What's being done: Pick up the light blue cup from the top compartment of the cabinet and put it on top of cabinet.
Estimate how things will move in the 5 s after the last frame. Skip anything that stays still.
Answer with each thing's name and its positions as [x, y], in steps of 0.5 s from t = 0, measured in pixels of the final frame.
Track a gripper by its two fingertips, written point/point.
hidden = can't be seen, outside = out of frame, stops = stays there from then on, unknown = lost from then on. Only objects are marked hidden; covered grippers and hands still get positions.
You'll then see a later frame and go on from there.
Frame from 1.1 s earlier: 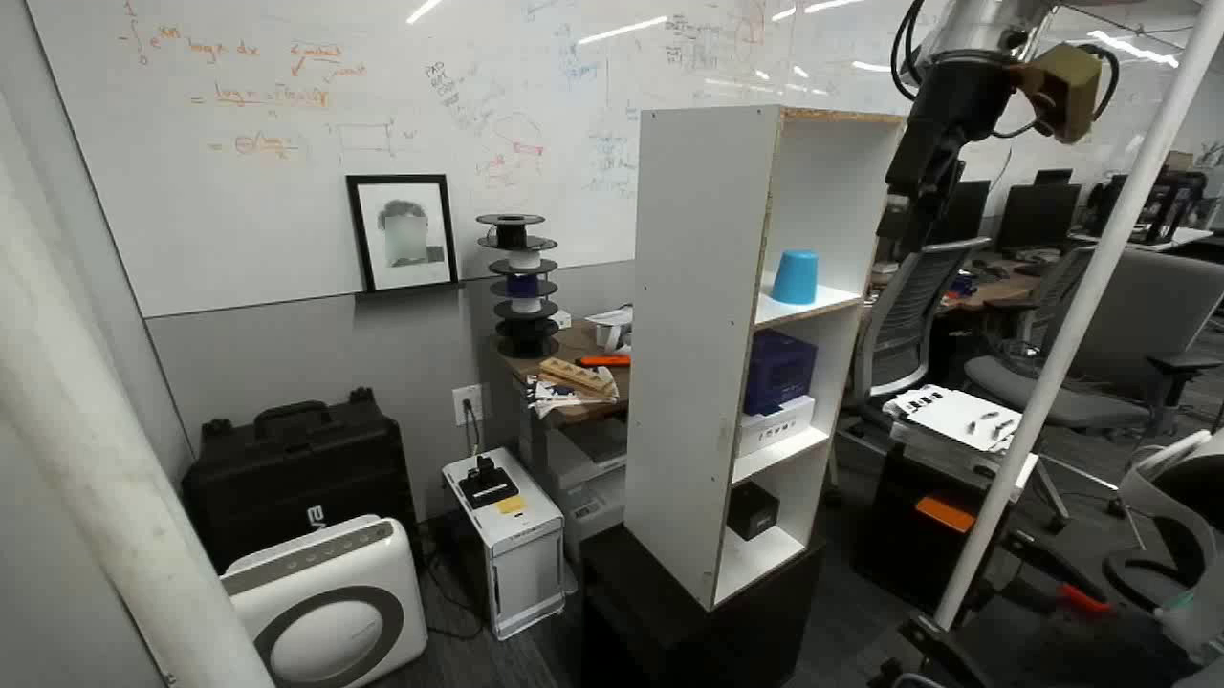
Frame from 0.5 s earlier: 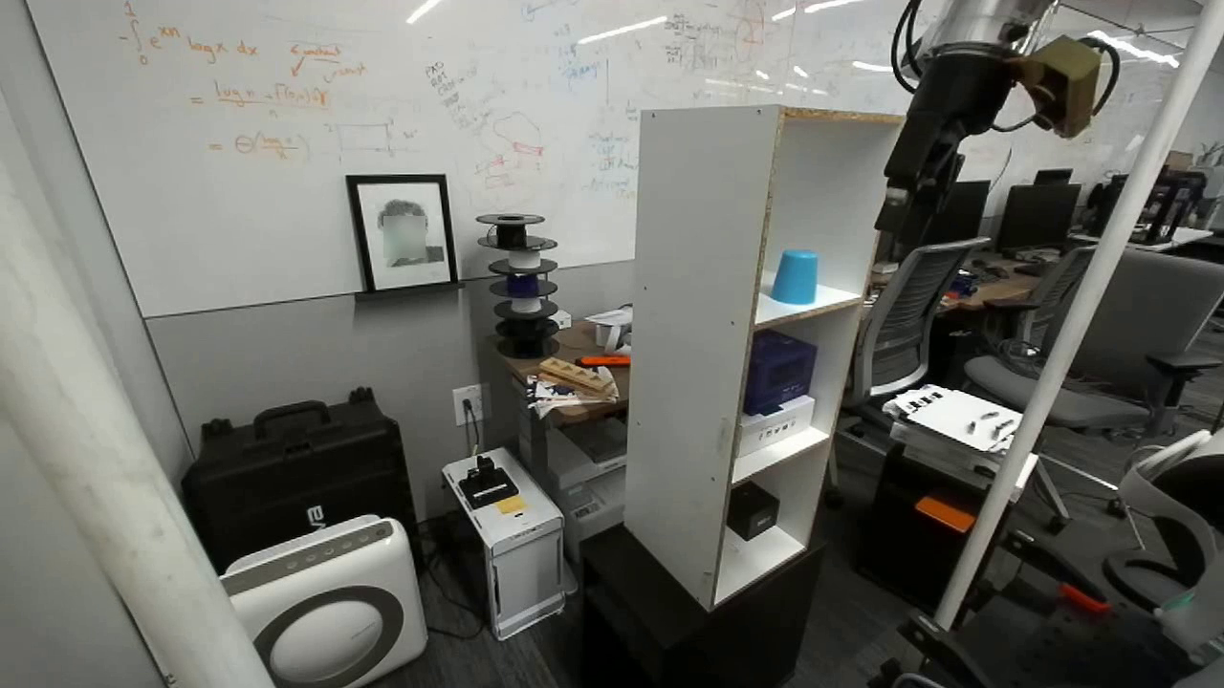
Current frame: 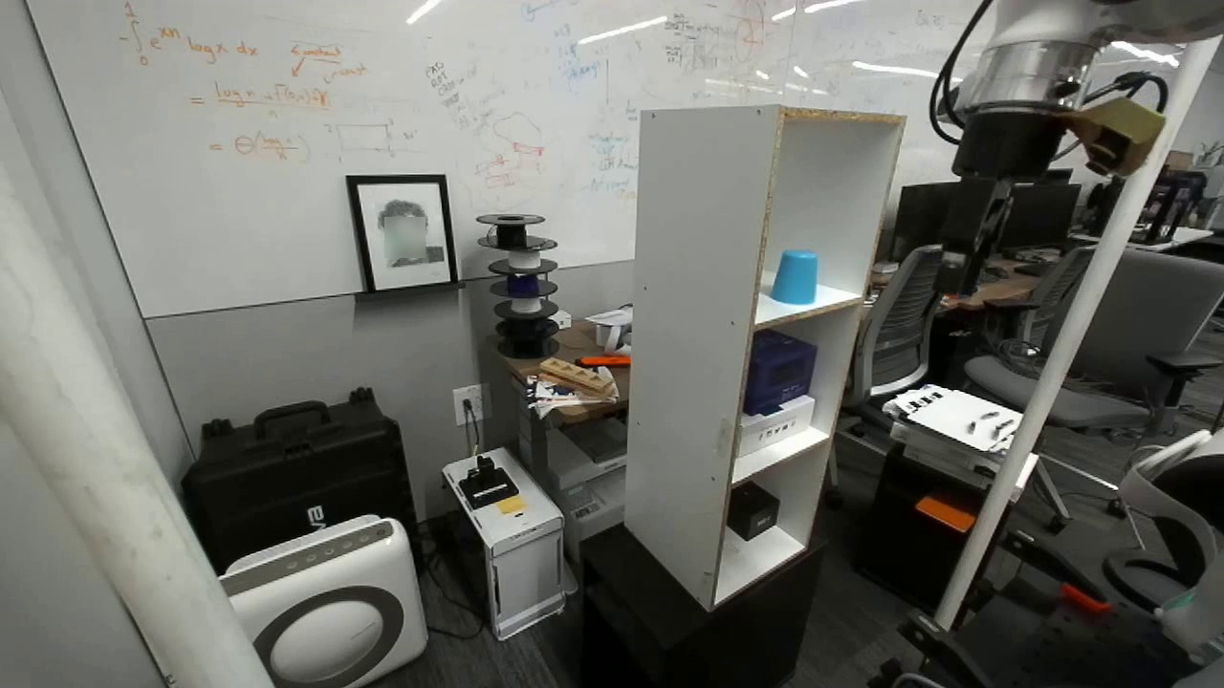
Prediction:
light blue cup: [796, 277] [796, 277] [796, 277] [796, 277] [794, 277] [789, 276] [785, 274] [797, 276] [840, 235] [908, 117] [944, 26]
gripper: [962, 293]/[947, 296] [996, 258]/[975, 268] [930, 238]/[904, 243] [863, 244]/[837, 245] [834, 251]/[810, 254] [809, 273]/[789, 276] [800, 273]/[782, 276] [807, 270]/[788, 270] [848, 276]/[826, 278] [917, 170]/[892, 168] [986, 10]/[958, 0]

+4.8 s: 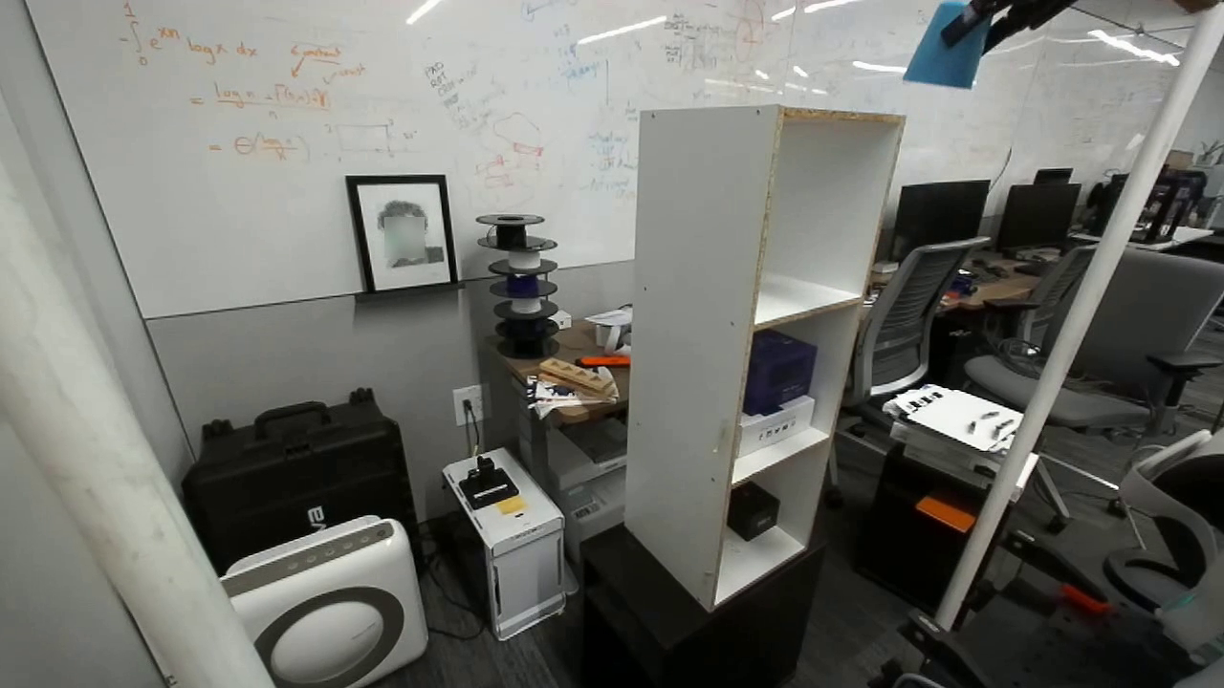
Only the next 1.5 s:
light blue cup: [949, 46] [921, 15] [849, 58] [836, 84]
gripper: [973, 52]/[945, 45] [944, 11]/outside [863, 79]/[837, 64] [859, 91]/[825, 69]

